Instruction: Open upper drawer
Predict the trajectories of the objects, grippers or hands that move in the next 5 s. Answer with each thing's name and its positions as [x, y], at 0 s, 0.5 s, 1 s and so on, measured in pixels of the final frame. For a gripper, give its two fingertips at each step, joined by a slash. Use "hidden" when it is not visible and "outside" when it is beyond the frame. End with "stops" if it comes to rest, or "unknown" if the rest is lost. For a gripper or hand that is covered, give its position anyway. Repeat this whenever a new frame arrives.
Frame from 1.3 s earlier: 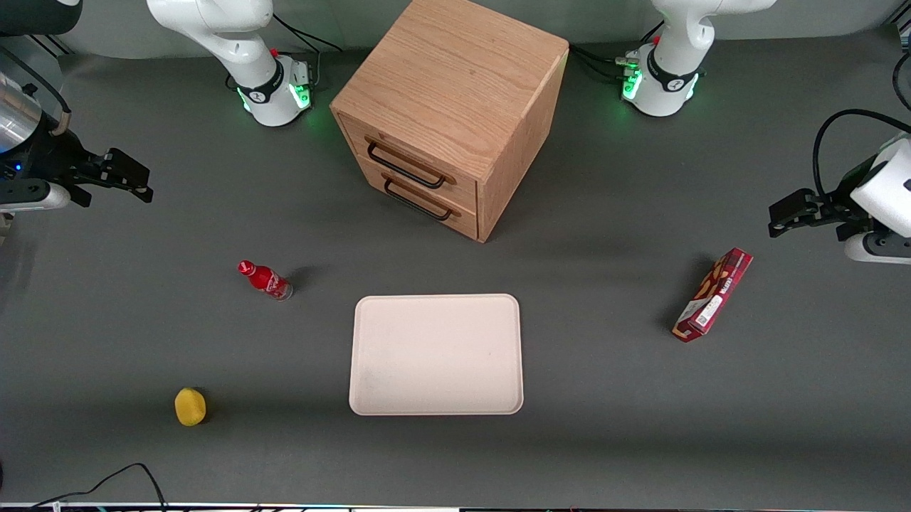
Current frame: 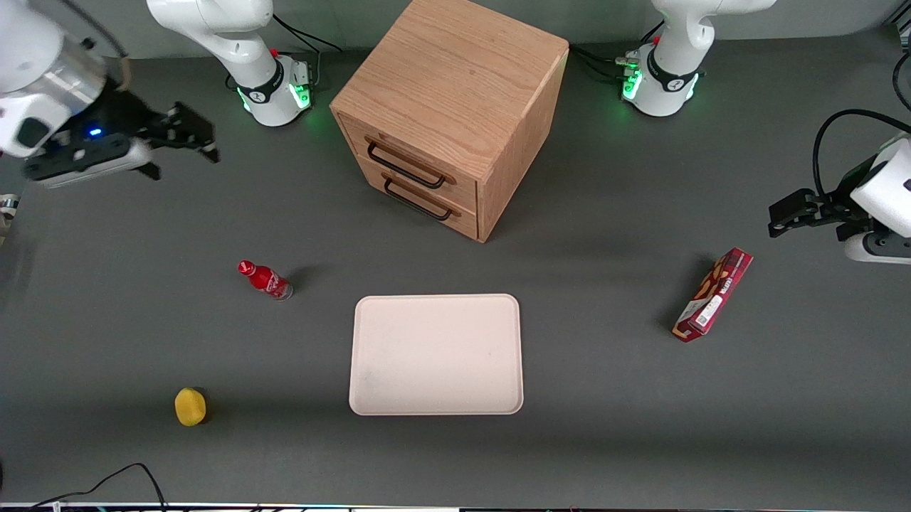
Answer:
wooden upper drawer with black handle: [438, 114] [438, 114] [438, 114] [438, 114] [438, 114] [436, 117] [432, 124] [429, 131] [413, 156] [398, 181] [382, 206]
gripper: [163, 174]/[217, 158] [285, 146]/[328, 110] [343, 196]/[367, 154] [376, 196]/[397, 156] [381, 201]/[403, 164] [387, 200]/[409, 163] [384, 205]/[406, 170] [371, 227]/[395, 192] [355, 254]/[381, 219] [340, 277]/[364, 241] [315, 298]/[337, 261]

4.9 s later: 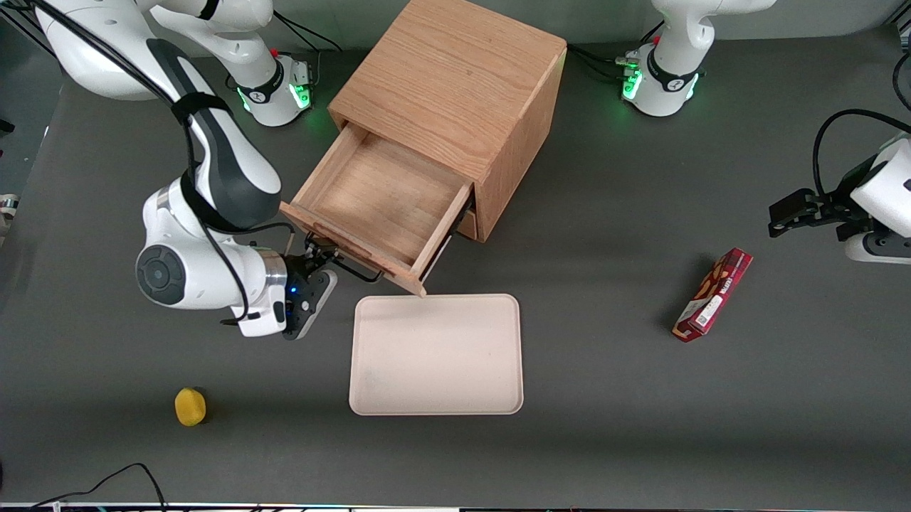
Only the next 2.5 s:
wooden upper drawer with black handle: [384, 203] [375, 216] [370, 223] stops
gripper: [317, 296]/[340, 258] [298, 317]/[319, 278] [280, 315]/[303, 273] [218, 237]/[265, 202] [139, 191]/[198, 188] [128, 193]/[180, 195]

